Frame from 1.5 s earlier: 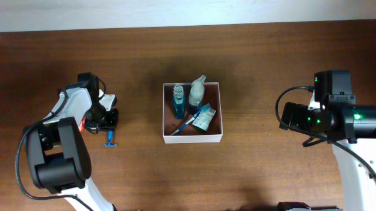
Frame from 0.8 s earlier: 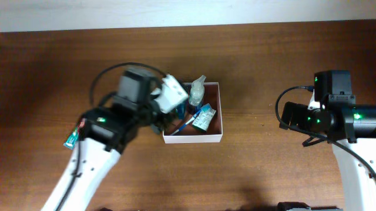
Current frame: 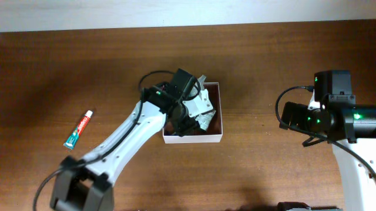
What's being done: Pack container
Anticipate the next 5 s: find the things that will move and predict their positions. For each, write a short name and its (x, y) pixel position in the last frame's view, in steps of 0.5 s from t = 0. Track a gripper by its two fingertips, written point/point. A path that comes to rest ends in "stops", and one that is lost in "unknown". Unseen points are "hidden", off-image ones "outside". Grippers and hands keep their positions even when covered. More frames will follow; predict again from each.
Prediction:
red and teal toothpaste tube: (78, 130) (78, 130) (78, 130) (82, 129) (86, 129) (92, 123) (121, 96) (154, 105) (189, 124) stops
robot's left gripper: (186, 111)/(194, 128) (103, 82)/(134, 96) (67, 114)/(96, 112) (77, 126)/(103, 124) (83, 127)/(92, 125) (89, 127)/(90, 126) (111, 87)/(113, 88) (195, 106)/(197, 108) (194, 112)/(200, 121) (162, 77)/(185, 101) (94, 67)/(127, 73)
robot's right gripper: (285, 118)/(319, 128) (284, 118)/(318, 128) (284, 119)/(318, 128) (284, 119)/(318, 128) (284, 119)/(318, 128) (284, 119)/(318, 128) (284, 119)/(318, 128) (284, 119)/(318, 128) (284, 119)/(318, 128) (283, 113)/(317, 122) (256, 79)/(289, 81)

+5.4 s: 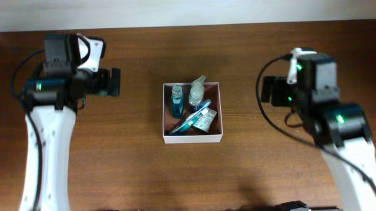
robot's left gripper: (85, 74)/(119, 78) (84, 129)/(120, 131) (84, 131)/(120, 133) (84, 131)/(121, 133) (84, 131)/(121, 133) (84, 131)/(121, 133) (84, 131)/(121, 133) (87, 140)/(122, 143) (92, 129)/(126, 131) (95, 134)/(128, 135) (95, 134)/(128, 135)
robot's right gripper: (265, 82)/(300, 83) (277, 131)/(313, 132) (277, 133)/(313, 134) (281, 138)/(317, 139) (268, 123)/(300, 121) (259, 129)/(290, 126) stops

